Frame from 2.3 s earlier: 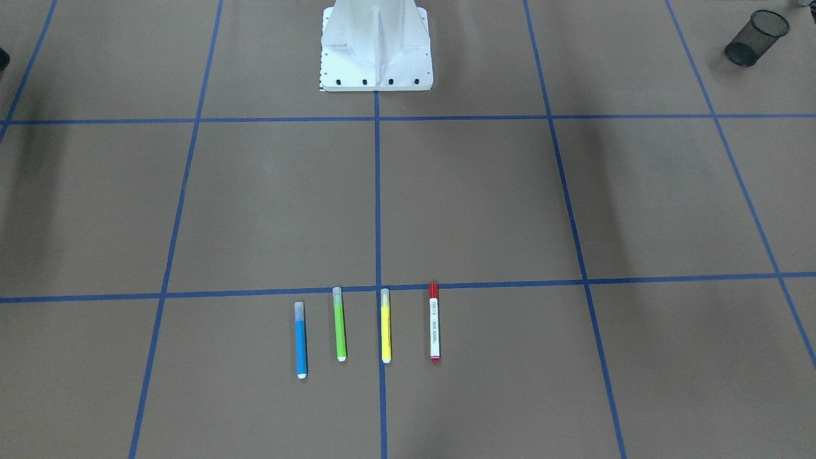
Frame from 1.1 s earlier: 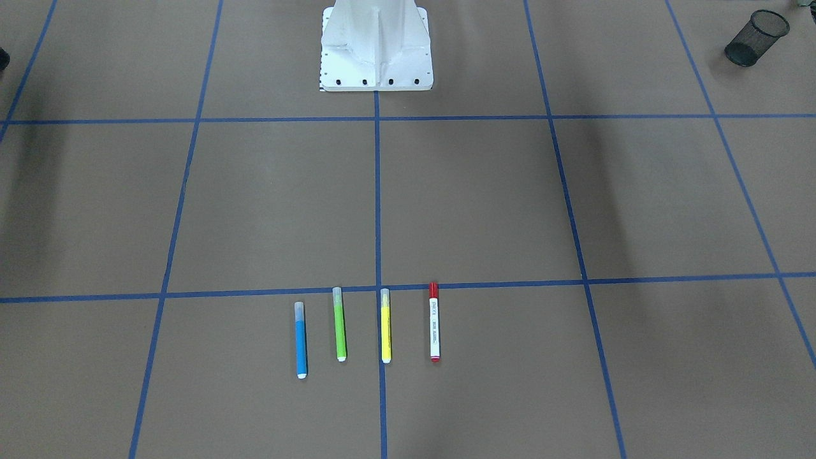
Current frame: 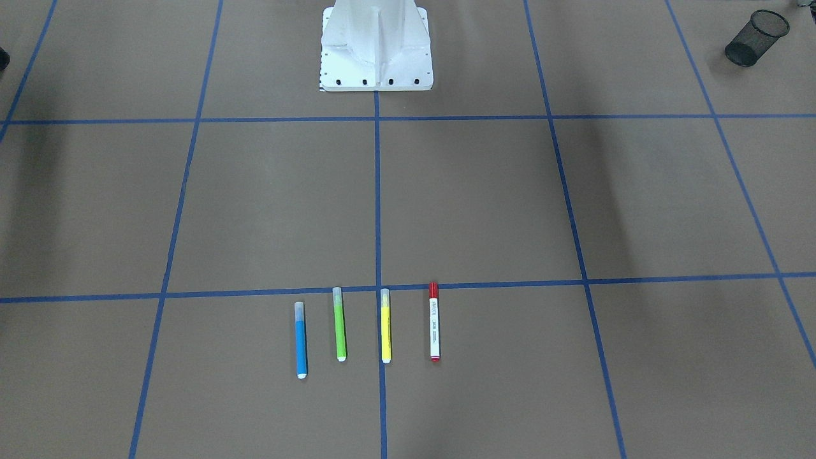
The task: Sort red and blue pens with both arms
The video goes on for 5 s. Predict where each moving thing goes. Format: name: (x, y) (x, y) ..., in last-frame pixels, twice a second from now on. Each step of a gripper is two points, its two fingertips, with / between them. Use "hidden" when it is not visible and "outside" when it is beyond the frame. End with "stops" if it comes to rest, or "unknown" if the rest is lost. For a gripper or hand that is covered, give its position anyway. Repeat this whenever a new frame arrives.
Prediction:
robot's left gripper: outside outside outside/(802, 218) (767, 258)/(707, 250) (615, 282)/(561, 276) (506, 303)/(454, 301) (455, 297)/(409, 295) (448, 296)/(408, 294) (448, 300)/(417, 299) (441, 304)/(426, 303) (443, 306)/(434, 306)
robot's right gripper: outside outside outside outside (47, 243)/outside (127, 265)/(65, 273) (156, 280)/(95, 283) (162, 280)/(102, 283) (166, 286)/(106, 290) stops

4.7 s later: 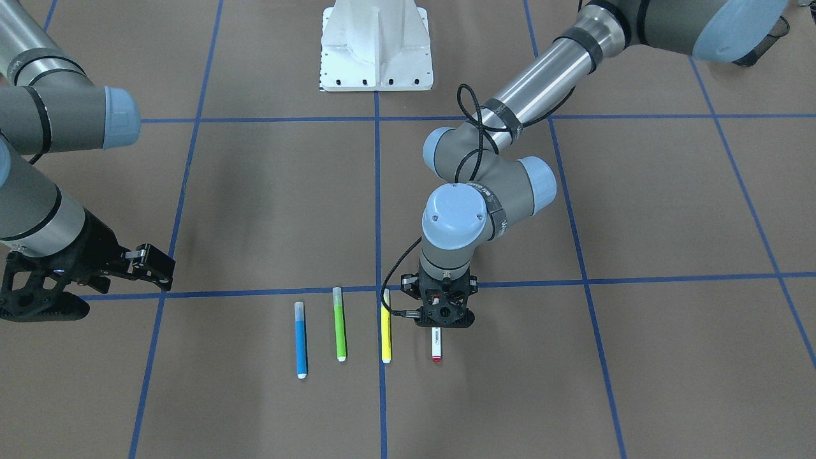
red and white marker pen: (436, 323) (453, 330) (498, 339) (545, 348) (575, 352) (582, 350) (586, 350) (588, 351) stops
robot's left gripper: (438, 304)/(430, 303) (450, 307)/(442, 307) (489, 317)/(480, 318) (544, 321)/(534, 322) (573, 322)/(563, 323) (577, 320)/(567, 321) (580, 321)/(570, 322) stops
robot's right gripper: (167, 290)/(108, 294) (174, 290)/(114, 294) (231, 290)/(173, 293) (279, 303)/(222, 304) (309, 309)/(254, 312) (312, 325)/(264, 328) (311, 332)/(276, 334) (318, 325)/(286, 328) (313, 325)/(287, 328) (312, 326)/(292, 329) (308, 326)/(299, 327)

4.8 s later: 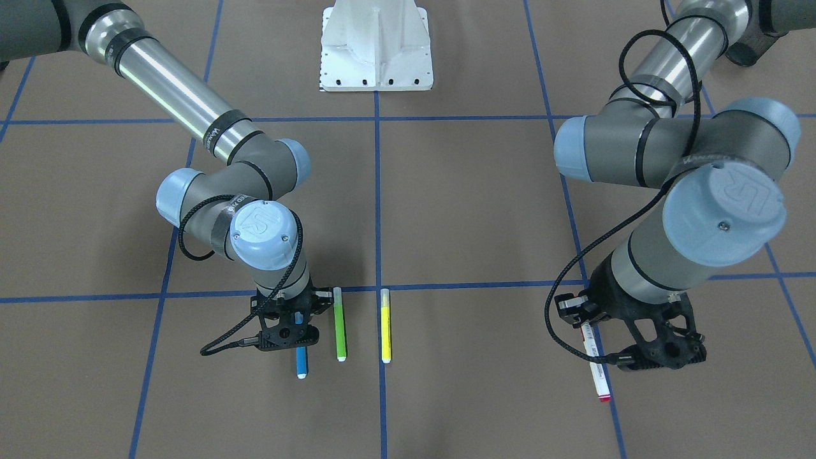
red and white marker pen: (593, 353) (592, 353) (592, 353) (599, 352) (614, 351) (628, 350) hidden hidden hidden hidden hidden
blue pen: (301, 340) (301, 340) (301, 340) (292, 346) (274, 357) (256, 367) (152, 363) (24, 354) hidden hidden hidden
robot's left gripper: (585, 322)/(575, 323) (584, 322)/(574, 323) (584, 321)/(573, 322) (584, 321)/(574, 322) (587, 322)/(577, 323) (608, 319)/(598, 320) (691, 317)/(681, 317) (813, 310)/(801, 309) outside outside outside
robot's right gripper: (311, 326)/(296, 328) (308, 326)/(299, 327) (308, 326)/(297, 328) (310, 327)/(297, 329) (308, 333)/(299, 334) (280, 347)/(270, 348) (171, 340)/(160, 341) (28, 338)/(15, 341) outside outside outside

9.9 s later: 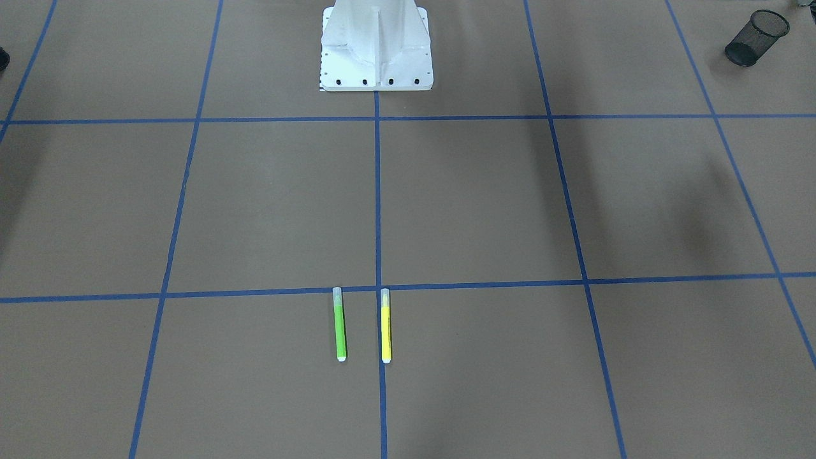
red and white marker pen: hidden hidden hidden (794, 4) (785, 3) (778, 4) (770, 5) (766, 14) (763, 22) (759, 31) (759, 32)
robot's left gripper: outside outside outside outside outside outside outside outside/(770, 7) outside outside outside

